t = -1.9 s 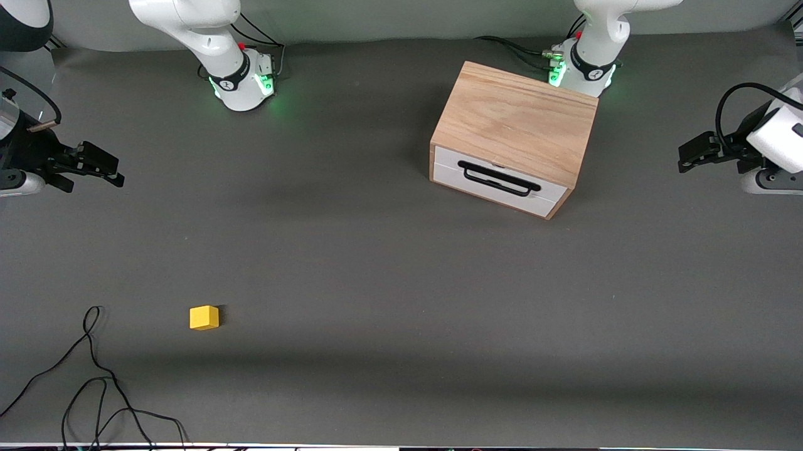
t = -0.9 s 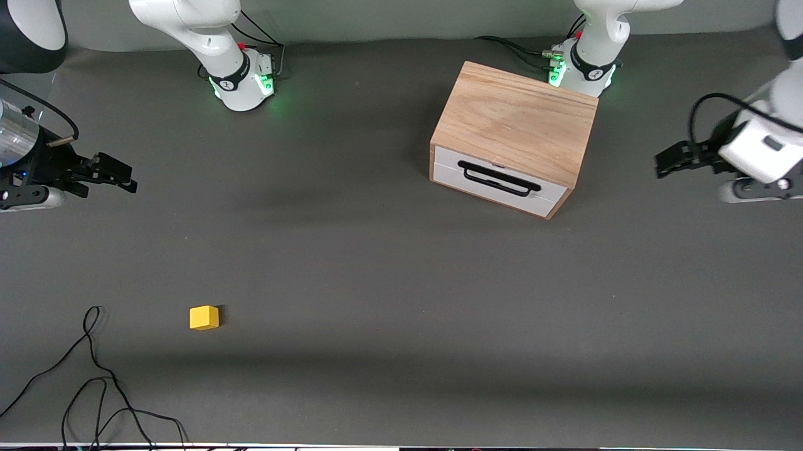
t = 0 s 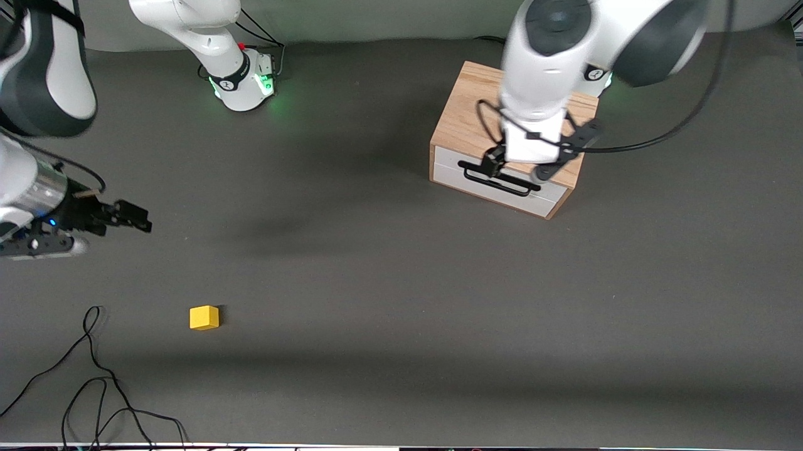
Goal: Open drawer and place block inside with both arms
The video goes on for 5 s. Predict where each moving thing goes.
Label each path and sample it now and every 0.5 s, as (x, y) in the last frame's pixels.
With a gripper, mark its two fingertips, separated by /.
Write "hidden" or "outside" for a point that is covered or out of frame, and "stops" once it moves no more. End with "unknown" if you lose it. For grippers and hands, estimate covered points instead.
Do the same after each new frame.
yellow block: (205, 317) (205, 317) (205, 317) (205, 317) (205, 317) (204, 318) (203, 319) (200, 319) (185, 313) (161, 294) (152, 272)
white-fronted wooden drawer: (501, 177) (501, 177) (501, 177) (501, 177) (501, 177) (500, 178) (500, 179) (498, 181) (495, 186) (493, 191) (490, 198)
robot's left gripper: (495, 172)/(528, 140) (481, 185)/(501, 147) (490, 210)/(506, 173) (484, 213)/(498, 178) (484, 214)/(498, 180) (483, 216)/(496, 184) (481, 218)/(494, 185) (475, 231)/(488, 198) (471, 241)/(484, 208) (466, 251)/(479, 217) (461, 260)/(473, 227)
robot's right gripper: (107, 232)/(149, 230) (136, 274)/(174, 271) (164, 308)/(200, 304) (176, 316)/(210, 312) (184, 317)/(217, 314) (185, 317)/(217, 313) (185, 321)/(213, 318) (188, 324)/(207, 322) (171, 322)/(192, 320) (146, 297)/(168, 294) (129, 280)/(153, 277)

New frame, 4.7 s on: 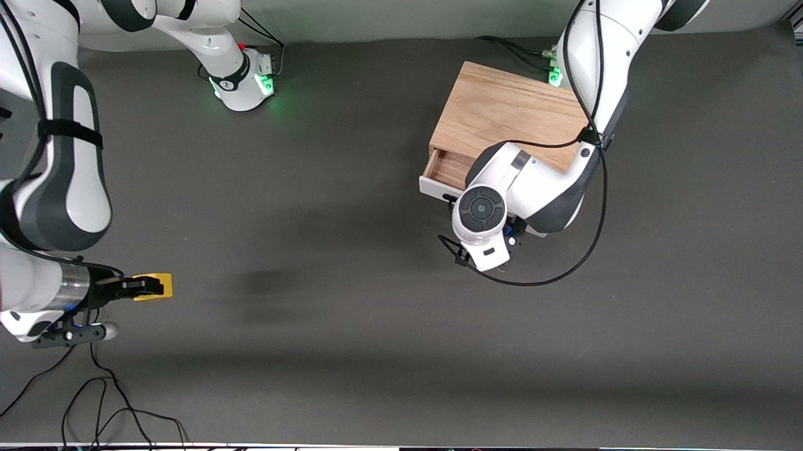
yellow block: (153, 287) (152, 266) (192, 245) (252, 217) (330, 201) (405, 209) (447, 196) hidden hidden hidden hidden
robot's left gripper: (465, 253)/(478, 219) (458, 267)/(469, 233) (458, 274)/(469, 239) (453, 289)/(464, 254) (542, 310)/(556, 271) (645, 268)/(677, 238) (693, 216)/(741, 206) (698, 198)/(752, 200) (698, 185)/(755, 189) (689, 183)/(746, 188) (690, 183)/(747, 188)
robot's right gripper: (138, 293)/(161, 290) (130, 272)/(154, 270) (171, 251)/(195, 253) (236, 218)/(260, 224) (311, 201)/(335, 209) (389, 204)/(411, 213) (441, 186)/(463, 194) (454, 194)/(474, 200) (455, 194)/(475, 200) (450, 195)/(481, 204) (423, 200)/(462, 213)

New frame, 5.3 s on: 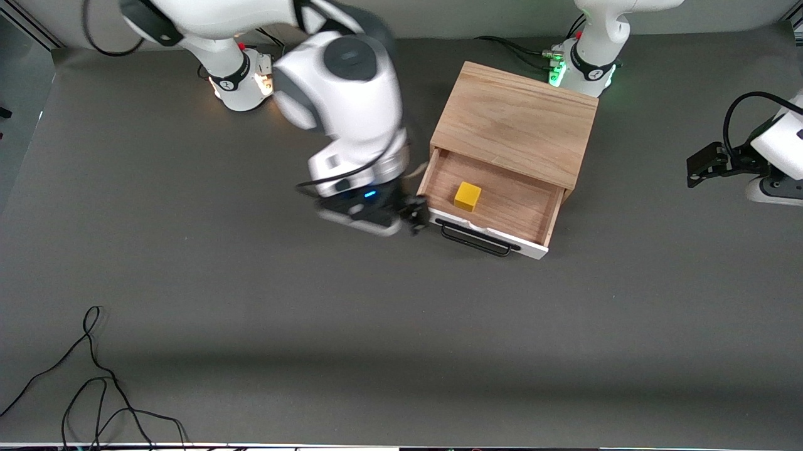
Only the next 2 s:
robot's right gripper: (368, 220)/(411, 233) (207, 264)/(250, 277) (81, 229)/(125, 236) (85, 205)/(129, 206) (92, 219)/(136, 220)

